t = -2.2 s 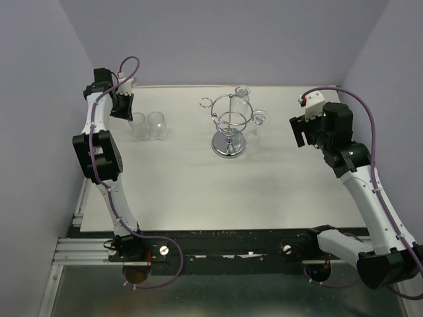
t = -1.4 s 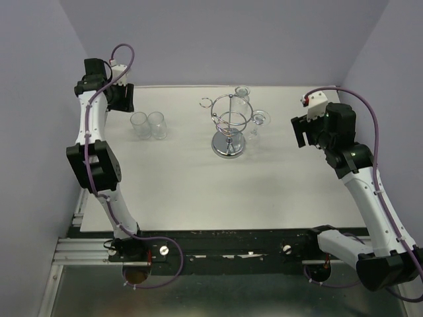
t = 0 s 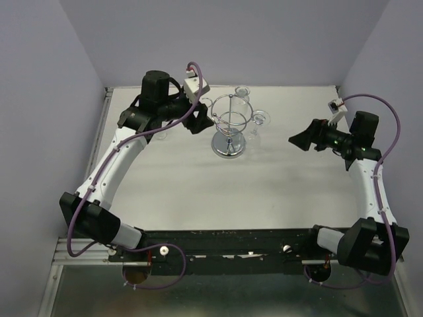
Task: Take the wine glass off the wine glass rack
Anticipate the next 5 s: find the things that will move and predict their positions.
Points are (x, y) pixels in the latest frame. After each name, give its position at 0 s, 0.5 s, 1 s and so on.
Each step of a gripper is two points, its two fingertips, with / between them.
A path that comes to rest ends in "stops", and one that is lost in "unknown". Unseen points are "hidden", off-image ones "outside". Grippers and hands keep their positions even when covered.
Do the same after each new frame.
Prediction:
robot's left gripper: (205, 108)/(214, 123) (209, 116)/(218, 134) (199, 117)/(208, 135) (196, 112)/(206, 130) (196, 113)/(205, 132) stops
robot's right gripper: (290, 139)/(303, 137) (294, 123)/(307, 117) (281, 144)/(289, 131) (257, 140)/(262, 125) (255, 131)/(259, 119) (254, 129)/(257, 122) (255, 131)/(256, 129) (253, 131)/(256, 126) (254, 127)/(254, 127) (258, 121)/(258, 121) (260, 124)/(260, 124)

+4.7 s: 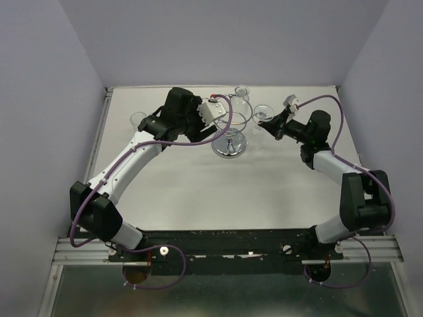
clear wine glass: (258, 129) (261, 134) (265, 136) (268, 143) (263, 163) (256, 177) (253, 185) (254, 189) (252, 190) (245, 194) (225, 211)
robot's left gripper: (197, 117)/(206, 134) (199, 115)/(207, 133) (198, 117)/(207, 136) (206, 136)/(214, 160) (203, 150)/(210, 171) (220, 141)/(222, 157) (243, 148)/(242, 161) (249, 155)/(247, 163) (248, 159)/(248, 159) (238, 162)/(238, 164) (213, 183)/(213, 184)
robot's right gripper: (259, 122)/(259, 122) (261, 127)/(261, 127) (265, 130)/(265, 130) (272, 132)/(272, 132) (268, 155)/(268, 155) (253, 163)/(253, 163) (251, 170)/(251, 170) (252, 175)/(252, 175) (252, 174)/(252, 174) (252, 179)/(255, 170) (256, 180)/(260, 167)

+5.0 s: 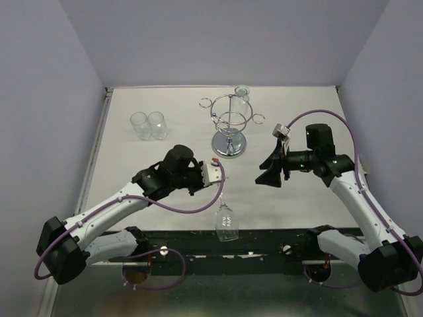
clear wine glass: (225, 211) (233, 215) (235, 206) (235, 202) (235, 201) (235, 201) (234, 202) (237, 202) (239, 200) (240, 197) (241, 194)
robot's left gripper: (213, 182)/(213, 184) (214, 195)/(214, 195) (215, 194)/(215, 194) (218, 191)/(218, 191) (217, 193)/(217, 193) (215, 198)/(215, 198) (215, 198)/(215, 198) (211, 196)/(217, 199) (207, 195)/(215, 201) (204, 192)/(213, 199) (202, 180)/(212, 190)
robot's right gripper: (256, 181)/(259, 167) (262, 188)/(265, 162) (265, 215)/(258, 189) (255, 210)/(246, 185) (249, 214)/(237, 192) (245, 217)/(233, 199) (244, 216)/(233, 198) (246, 214)/(236, 196) (246, 211)/(238, 189) (242, 209)/(236, 188) (239, 206)/(236, 180)

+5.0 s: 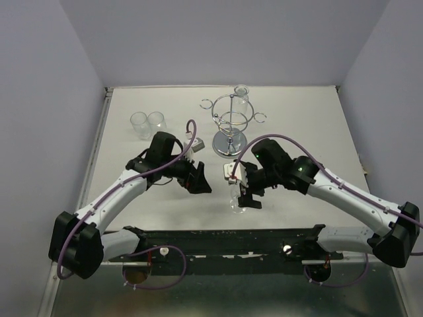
clear wine glass: (241, 194) (241, 194) (241, 194) (241, 194) (241, 194) (242, 193) (243, 192) (233, 185) (199, 174) (162, 153) (134, 133)
robot's left gripper: (202, 180)/(212, 190) (205, 158)/(214, 176) (235, 162)/(230, 186) (248, 171)/(238, 194) (245, 176)/(235, 196) (251, 179)/(239, 198) (253, 183)/(241, 201) (247, 178)/(238, 195) (202, 162)/(203, 180) (156, 142)/(166, 155) (130, 122)/(145, 131)
robot's right gripper: (239, 206)/(236, 180) (242, 192)/(244, 164) (286, 137)/(310, 123) (287, 145)/(311, 133) (285, 148)/(308, 136) (285, 149)/(308, 137) (284, 151)/(307, 139) (284, 152)/(306, 141) (282, 145)/(304, 134) (281, 143)/(302, 132) (282, 142)/(304, 131)

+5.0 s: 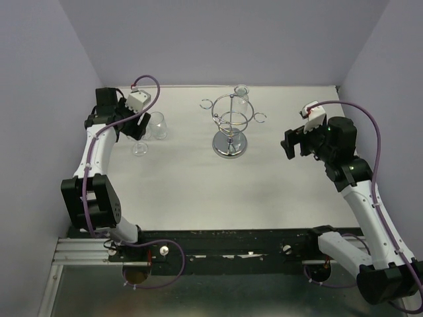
robot's left gripper: (130, 122)/(145, 132) (127, 119)/(143, 125) (127, 121)/(144, 126) (125, 121)/(145, 127) (114, 115)/(136, 120) (105, 62)/(135, 66) (190, 22)/(209, 40) (189, 99)/(208, 116) (187, 89)/(205, 104) (191, 91)/(205, 108) (195, 87)/(208, 103)
robot's right gripper: (282, 142)/(304, 131) (286, 141)/(309, 130) (286, 141)/(309, 130) (286, 142)/(309, 131) (286, 140)/(309, 130) (289, 128)/(312, 117) (287, 113)/(309, 102) (272, 107)/(288, 94) (266, 110)/(279, 95) (259, 116)/(271, 99) (254, 124)/(265, 104)

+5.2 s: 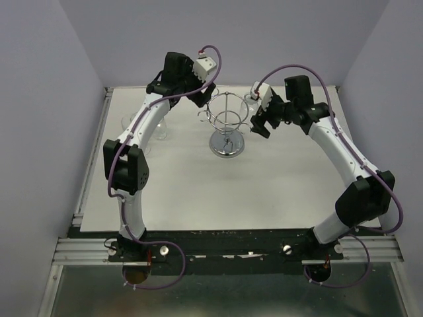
robot's left gripper: (196, 83)/(210, 98) (200, 78)/(215, 91) (181, 69)/(199, 80) (173, 66)/(191, 80) (163, 64)/(181, 80) (163, 72)/(179, 89) (163, 76)/(178, 93) (161, 76)/(177, 92) (161, 76)/(177, 92) (162, 76)/(178, 92) (165, 78)/(181, 93)
robot's right gripper: (251, 130)/(260, 110) (239, 139)/(247, 118) (247, 134)/(257, 112) (275, 113)/(288, 96) (268, 122)/(274, 103) (262, 111)/(263, 92) (251, 121)/(249, 104) (250, 120)/(249, 104) (251, 119)/(250, 105) (253, 113)/(254, 99) (254, 110)/(256, 97)

